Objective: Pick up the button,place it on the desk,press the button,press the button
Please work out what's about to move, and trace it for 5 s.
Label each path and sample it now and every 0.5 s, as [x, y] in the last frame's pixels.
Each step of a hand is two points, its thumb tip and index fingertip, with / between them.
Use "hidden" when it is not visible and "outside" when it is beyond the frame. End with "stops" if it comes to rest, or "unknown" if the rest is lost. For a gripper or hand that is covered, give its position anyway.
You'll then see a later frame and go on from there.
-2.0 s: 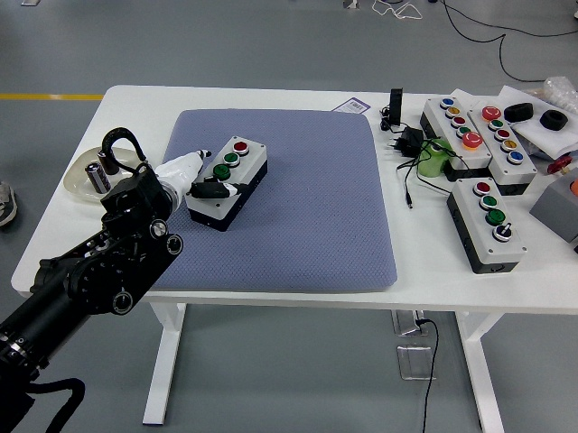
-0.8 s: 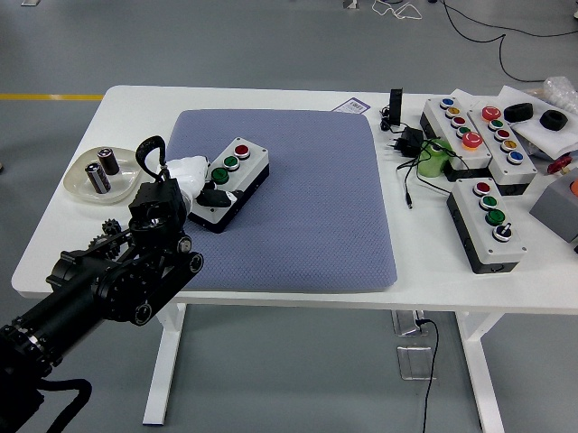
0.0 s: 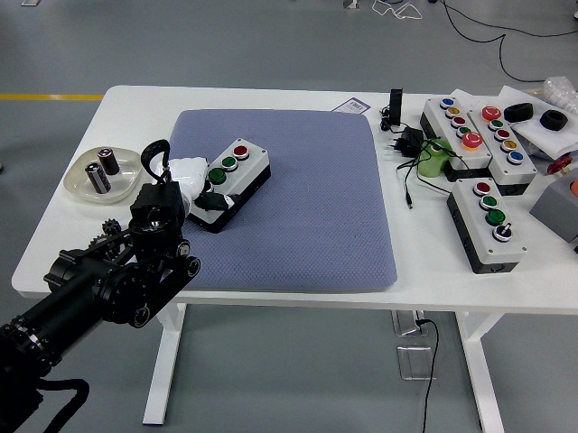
grey push-button box: [228, 185] [257, 170] [305, 177] [300, 205] [290, 210] [282, 209] [279, 206] [275, 202] stops
white five-fingered robot hand: [238, 198]/[208, 165] [263, 182]/[237, 145] [297, 199]/[297, 147] [291, 226]/[298, 176] [281, 229]/[287, 180] [271, 227]/[280, 177] [264, 204]/[286, 152] [261, 169]/[292, 124] [254, 211]/[286, 175] [254, 210]/[283, 180] [258, 214]/[286, 185]

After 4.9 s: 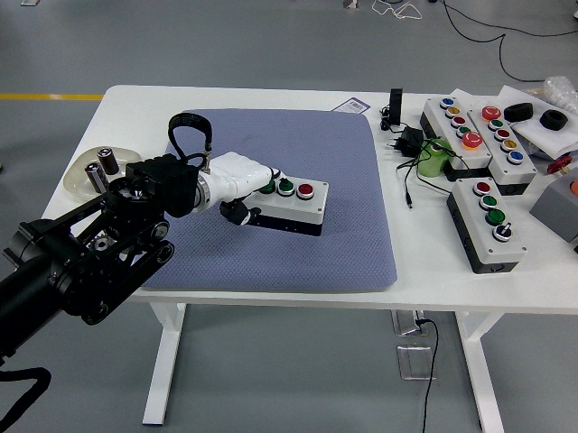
white five-fingered robot hand: [259, 211]/[285, 183] [254, 224]/[287, 191] [282, 212]/[312, 180] [278, 221]/[308, 189] [270, 208]/[299, 174] [241, 160]/[257, 111] [207, 142]/[185, 98] [180, 161]/[158, 125] [179, 165]/[158, 129] [165, 147]/[150, 121] [114, 123]/[126, 117]

